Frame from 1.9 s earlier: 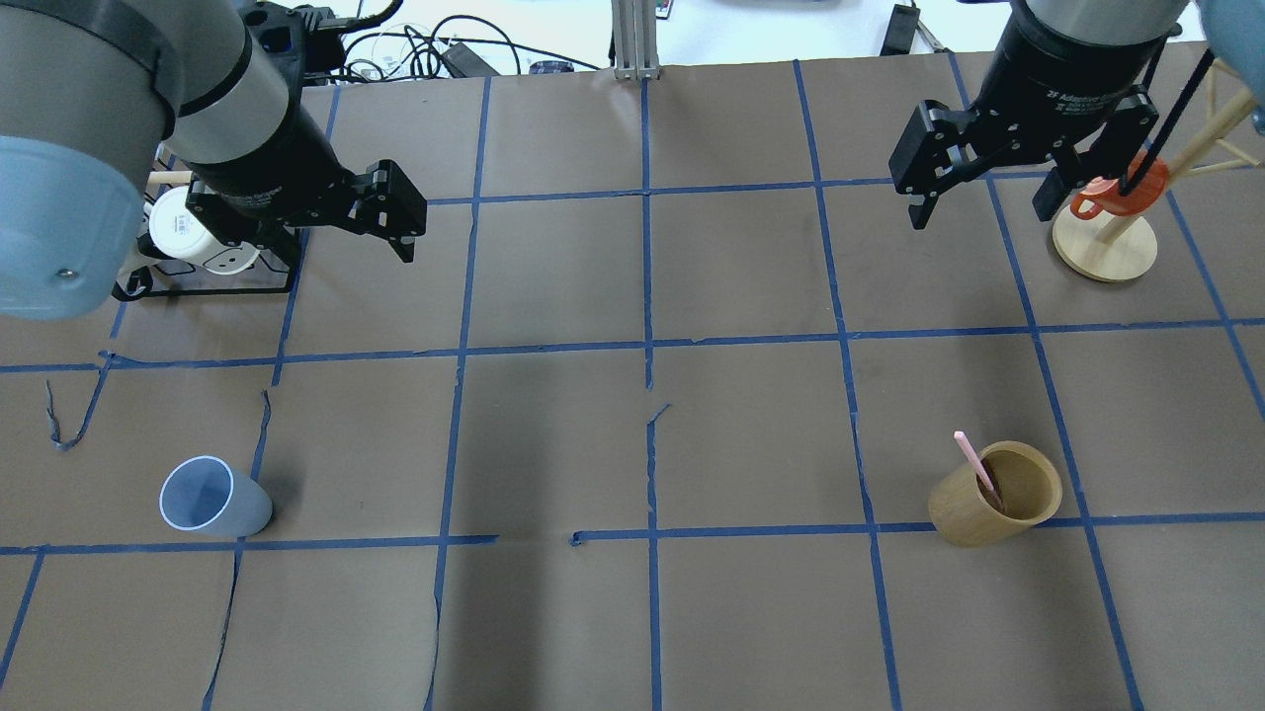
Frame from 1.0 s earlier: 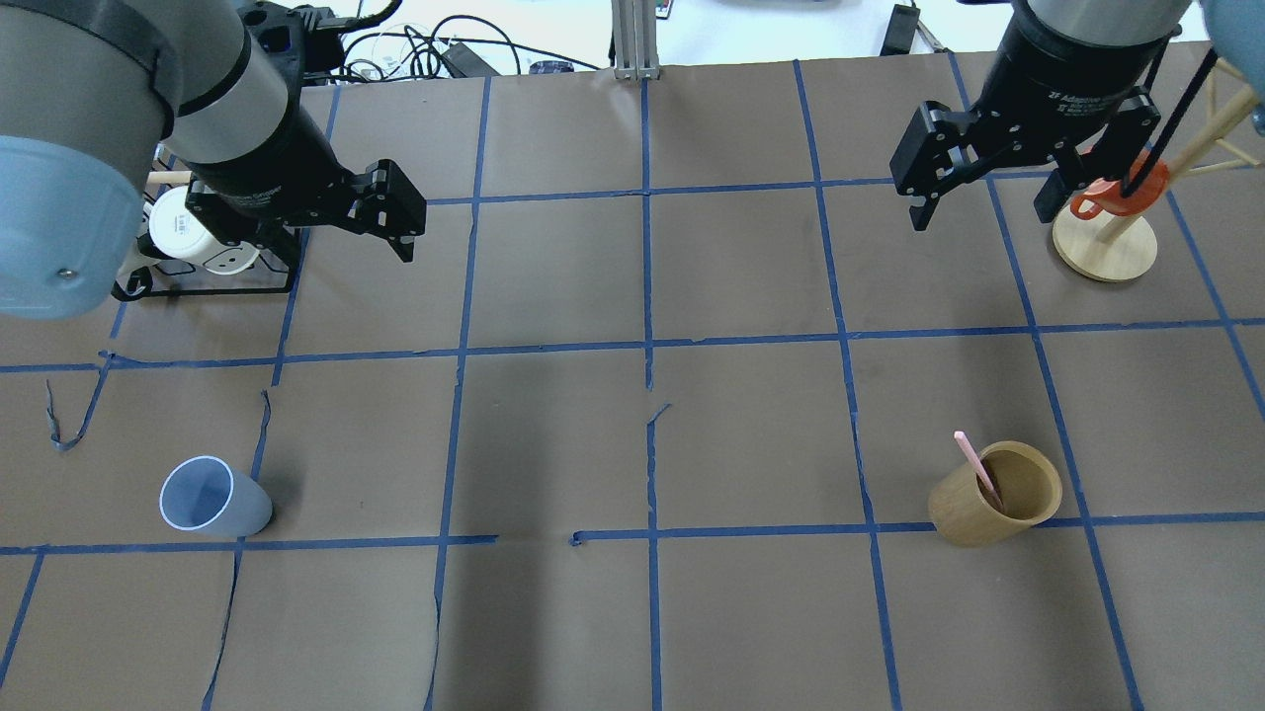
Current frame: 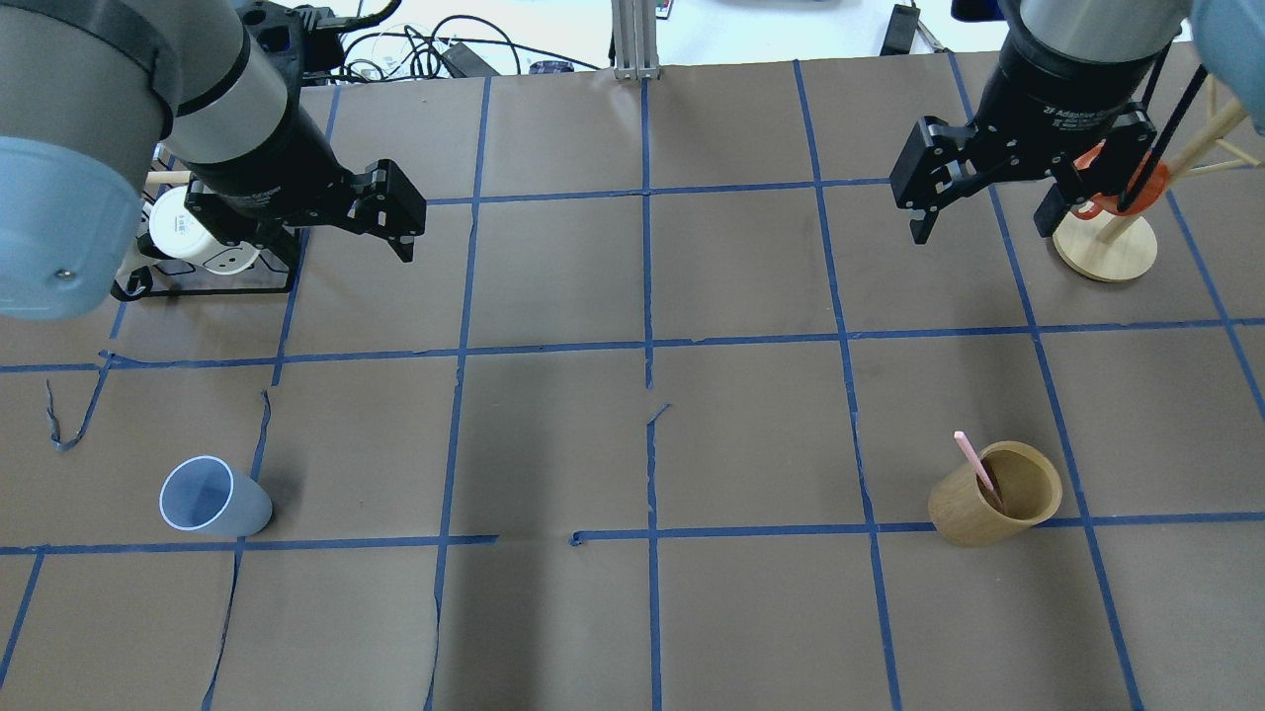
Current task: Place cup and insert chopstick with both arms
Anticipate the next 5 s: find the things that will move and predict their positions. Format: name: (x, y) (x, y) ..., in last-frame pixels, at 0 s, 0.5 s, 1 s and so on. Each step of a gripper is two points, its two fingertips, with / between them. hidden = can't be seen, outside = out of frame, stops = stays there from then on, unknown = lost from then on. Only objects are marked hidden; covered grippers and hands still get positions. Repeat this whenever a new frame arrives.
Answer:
robot's right gripper: (923, 233)/(1037, 226) (923, 237)/(1037, 231) (924, 237)/(1037, 232) (923, 246)/(1036, 242) (922, 252)/(1034, 248) (922, 256)/(1033, 252) (922, 258)/(1034, 255) stops

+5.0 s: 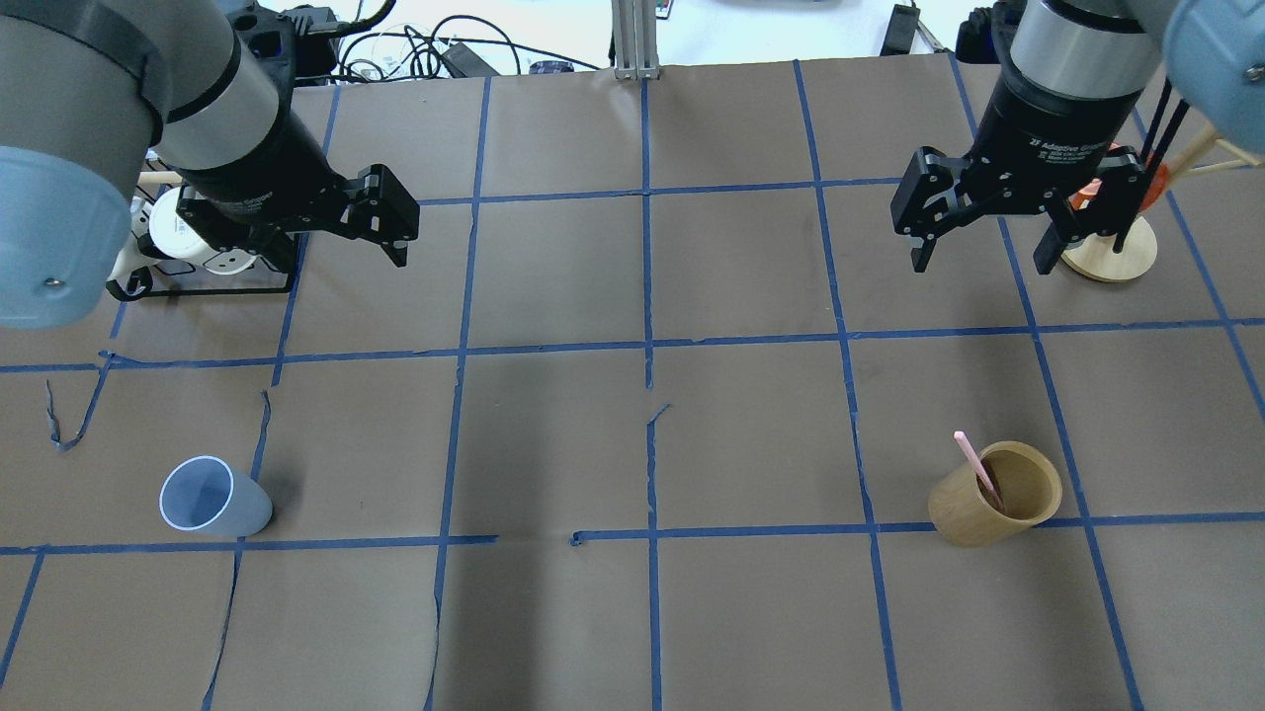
robot's left gripper: (295, 263)/(398, 255) (295, 262)/(398, 255) (296, 263)/(399, 256) (297, 264)/(400, 257) (298, 263)/(401, 256) (297, 263)/(401, 257) (298, 262)/(401, 255) (297, 262)/(400, 255) (294, 263)/(397, 257) (293, 264)/(397, 257) (287, 290)/(386, 290)
robot's right gripper: (924, 262)/(1036, 264) (961, 272)/(1074, 283) (1011, 298)/(1125, 319) (997, 317)/(1105, 354) (952, 364)/(1047, 411) (934, 394)/(1011, 437) (933, 407)/(1003, 446) (935, 424)/(995, 458) (928, 432)/(985, 466) (936, 440)/(978, 465) (951, 452)/(962, 459)

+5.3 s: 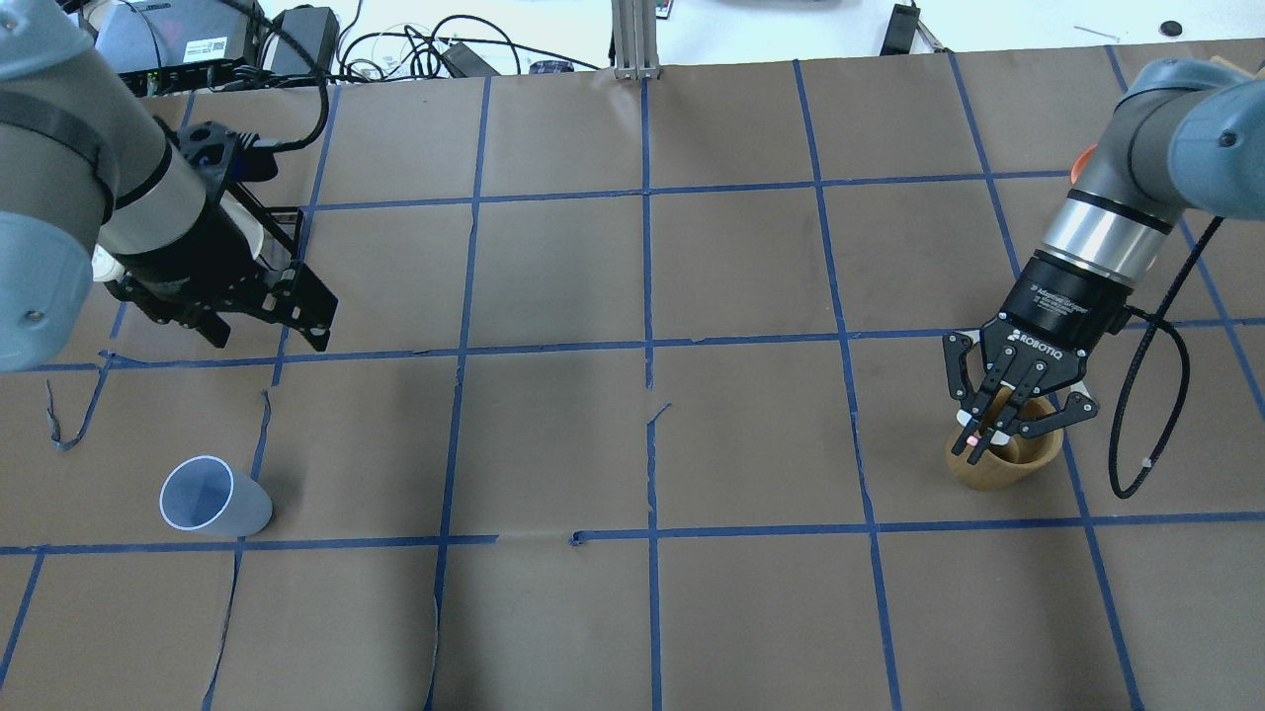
light blue cup: (215, 498) (215, 498) (215, 498) (215, 498) (202, 498) (335, 440) (472, 381) (583, 311) (621, 288) stops
pink chopstick: (982, 452) (998, 447) (1002, 421) (1017, 395) (1001, 337) (933, 288) (864, 239) (831, 227) (798, 212) (783, 187) (776, 154)
robot's left gripper: (232, 336)/(324, 338) (207, 434)/(291, 434) (203, 486)/(283, 487) (204, 496)/(255, 497) (229, 493)/(233, 493) (293, 435)/(297, 434) (488, 362)/(491, 360) (615, 280)/(618, 278) (656, 267)/(659, 265) (643, 276)/(662, 264) (626, 254)/(683, 217)
robot's right gripper: (960, 451)/(969, 456) (991, 437)/(1000, 443) (975, 412)/(984, 418) (998, 380)/(1008, 387) (986, 311)/(997, 319) (901, 225)/(909, 234) (853, 184)/(859, 194) (825, 166)/(830, 176) (780, 147)/(785, 158) (770, 108)/(773, 119) (768, 79)/(771, 90)

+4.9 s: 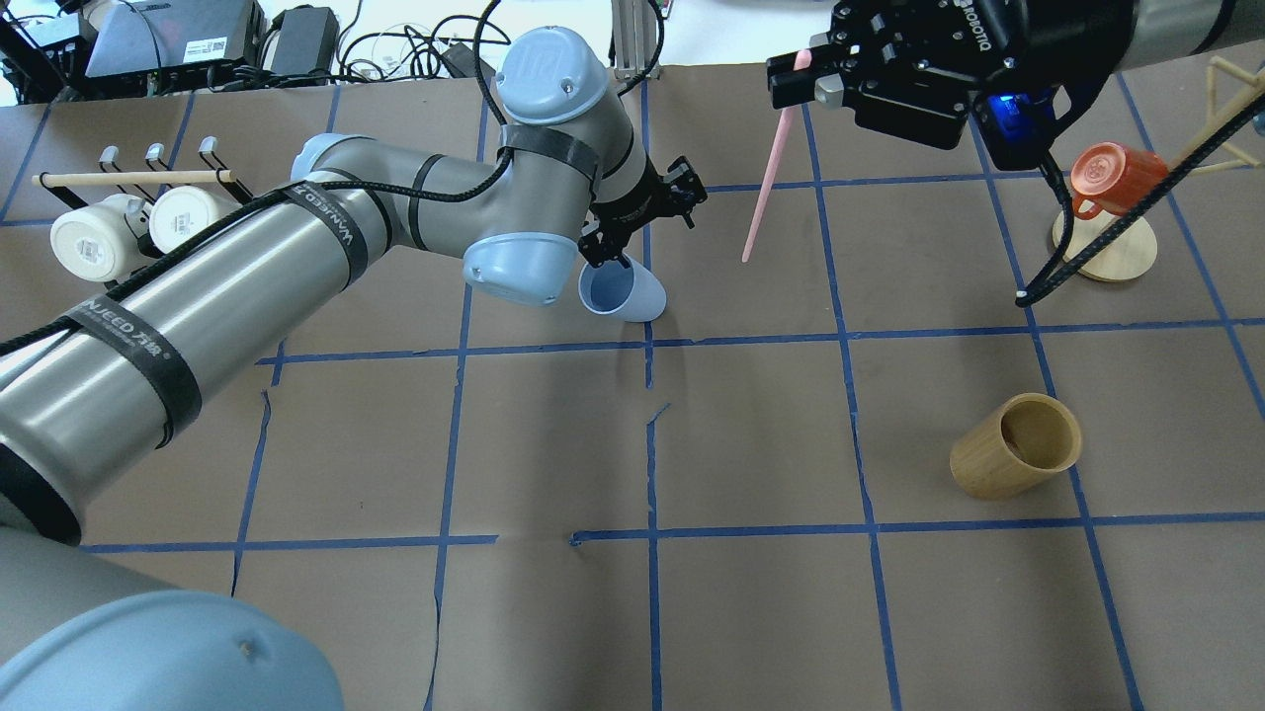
light blue cup: (623, 290) (630, 286) (647, 282) stops
pink chopstick: (775, 158) (778, 146) (782, 142) (783, 128) (784, 110) (765, 82) (714, 66) (664, 87) (645, 112) (648, 142) (648, 173)
robot's left gripper: (627, 256)/(681, 222) (627, 258)/(684, 221) (651, 261)/(705, 227) (667, 260)/(722, 226) (660, 232)/(721, 194) (599, 204)/(672, 170) (443, 233)/(531, 229) (383, 260)/(473, 264) (358, 269)/(454, 271) (342, 275)/(440, 275) (339, 274)/(437, 275)
robot's right gripper: (767, 83)/(770, 94) (771, 70)/(773, 81) (773, 66)/(776, 77) (783, 57)/(786, 68) (789, 42)/(791, 53) outside/(754, 3) outside (634, 11)/(635, 20) (625, 36)/(626, 44) (631, 70)/(632, 77) (634, 112)/(634, 118)

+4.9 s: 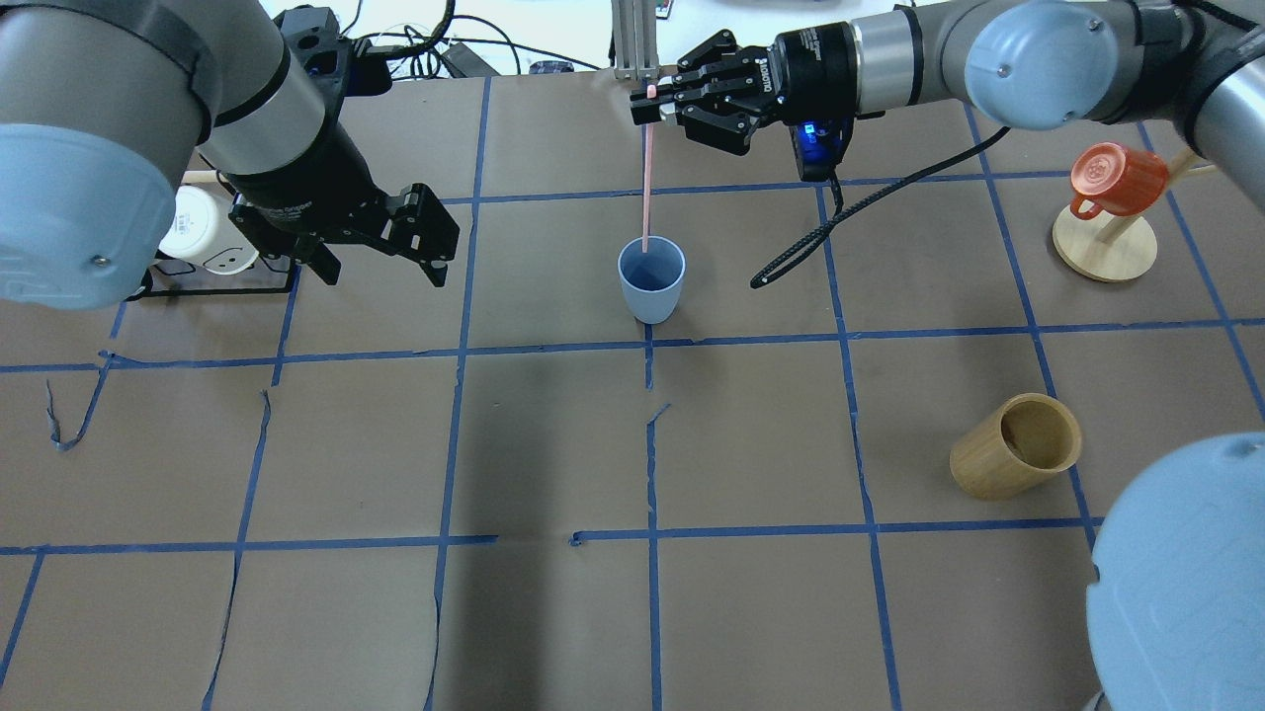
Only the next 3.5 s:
pink chopstick: (648, 170) (648, 184) (658, 203) (677, 226) (690, 243) stops
robot's right gripper: (634, 103)/(634, 109) (635, 125)/(635, 131) (638, 125)/(640, 152) (662, 107)/(674, 176) (742, 128)/(770, 206) (877, 211)/(963, 271) (934, 237)/(1050, 266) (877, 231)/(986, 249)

